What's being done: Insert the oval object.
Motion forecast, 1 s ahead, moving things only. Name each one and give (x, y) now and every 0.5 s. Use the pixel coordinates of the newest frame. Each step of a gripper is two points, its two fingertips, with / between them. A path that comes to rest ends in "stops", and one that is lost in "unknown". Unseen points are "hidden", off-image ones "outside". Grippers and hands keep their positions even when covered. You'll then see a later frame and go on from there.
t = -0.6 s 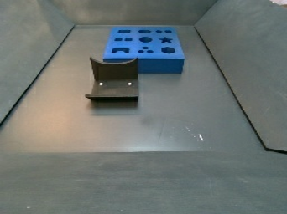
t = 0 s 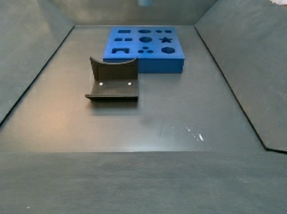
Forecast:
light blue oval peg: (145, 2) (143, 13) (144, 16)
robot gripper: outside (135, 8)/(151, 8) (136, 13)/(152, 13)

